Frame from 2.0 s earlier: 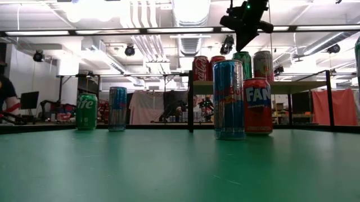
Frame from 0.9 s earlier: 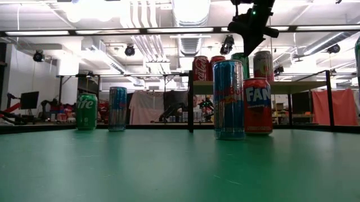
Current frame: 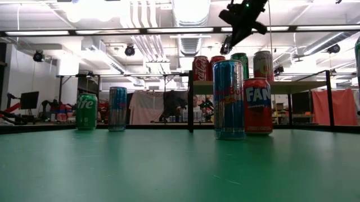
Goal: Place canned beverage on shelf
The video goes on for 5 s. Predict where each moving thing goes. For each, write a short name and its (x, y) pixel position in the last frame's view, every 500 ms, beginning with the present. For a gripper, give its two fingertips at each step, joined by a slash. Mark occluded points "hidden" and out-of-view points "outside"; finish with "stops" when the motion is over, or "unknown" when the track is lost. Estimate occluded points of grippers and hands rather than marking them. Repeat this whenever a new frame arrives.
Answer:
robot's right gripper: (233, 47)/(233, 47) (240, 53)/(240, 53) (241, 54)/(241, 54) (234, 54)/(234, 54) (236, 52)/(236, 52) (238, 43)/(238, 43) (244, 50)/(244, 50) (243, 53)/(243, 53) (238, 48)/(238, 48) (232, 55)/(232, 55) (234, 53)/(234, 53)

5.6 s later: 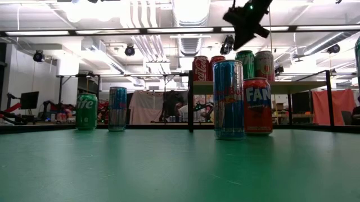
robot's left gripper: outside (131, 5)/outside (144, 27)/(148, 3) (78, 56)/(86, 47) (90, 52)/(87, 49) (119, 59)/(114, 61) (123, 74)/(121, 73) (122, 81)/(121, 81) (118, 89)/(117, 89) (117, 95)/(118, 96) (113, 99)/(115, 100)
robot's right gripper: (233, 49)/(233, 49) (213, 14)/(213, 14) (219, 9)/(219, 9) (220, 11)/(220, 11) (221, 14)/(221, 14) (226, 9)/(226, 9) (226, 9)/(226, 9) (226, 10)/(226, 10) (226, 10)/(226, 10) (224, 6)/(224, 6) (224, 6)/(224, 6)

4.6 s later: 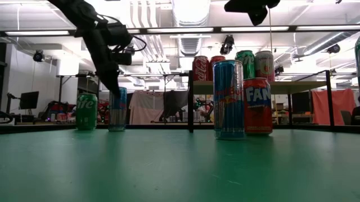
blue and silver Red Bull can: (118, 109) (116, 109) (136, 59) (148, 29) (152, 30) (153, 30) (154, 31) (152, 32) (155, 28) (167, 23) (205, 22)
robot's left gripper: (116, 97)/(117, 97) (113, 98)/(114, 99) (127, 62)/(127, 57) (139, 23)/(138, 14) (142, 25)/(141, 16) (145, 24)/(144, 14) (145, 24)/(144, 15) (142, 28)/(142, 19) (148, 18)/(149, 7) (149, 16)/(150, 4) (144, 1)/outside
robot's right gripper: (224, 6)/(224, 6) (224, 6)/(224, 6) (208, 3)/(208, 3) (183, 5)/(184, 7) (161, 11)/(166, 21) (152, 20)/(159, 28) (153, 23)/(159, 30) (154, 20)/(162, 28) (151, 21)/(161, 32) (154, 19)/(161, 26) (184, 21)/(191, 24)

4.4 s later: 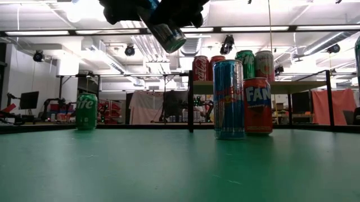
blue and silver Red Bull can: (159, 23) (197, 22) (232, 24) (257, 38) (282, 51) (287, 55) (288, 57) stops
robot's left gripper: (149, 17)/(149, 6) (146, 4)/outside outside (142, 7)/outside (134, 15)/(136, 8) (123, 15)/(124, 9) (120, 15)/(121, 9) stops
robot's right gripper: (153, 21)/(160, 28) (174, 19)/(181, 24) (236, 29)/(245, 31) (274, 47)/(285, 50) (278, 54)/(291, 56) (280, 57)/(293, 58) (279, 60)/(292, 61) (276, 62)/(293, 62) (273, 58)/(294, 57) (267, 34)/(288, 32) (241, 8)/(257, 13)

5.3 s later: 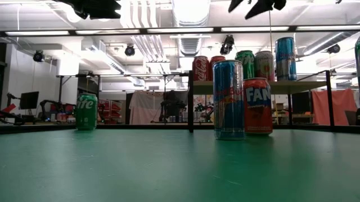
blue and silver Red Bull can: (286, 59) (286, 59) (286, 59) (286, 59) (287, 60) (289, 60) (289, 60) (292, 60) stops
robot's left gripper: (120, 16)/(121, 10) (119, 17)/(120, 11) (119, 18)/(120, 12) (118, 20)/(119, 15) stops
robot's right gripper: (230, 14)/(245, 20) (248, 32)/(261, 32) (263, 43)/(263, 43) (267, 49)/(267, 49) (274, 52)/(274, 52) (272, 49)/(272, 49) (269, 48)/(269, 49) (279, 58)/(279, 58) (276, 56)/(276, 56) (272, 48)/(272, 48) (294, 37)/(294, 37)

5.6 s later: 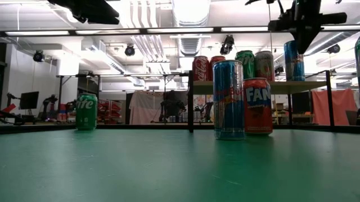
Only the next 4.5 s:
robot's right gripper: (302, 54)/(302, 54) (302, 54)/(302, 54) (291, 58)/(292, 58) (295, 62)/(295, 62) (301, 59)/(301, 59) (300, 59)/(300, 59) (291, 53)/(291, 53) (290, 37)/(290, 37) (289, 46)/(289, 46) (288, 51)/(288, 51)

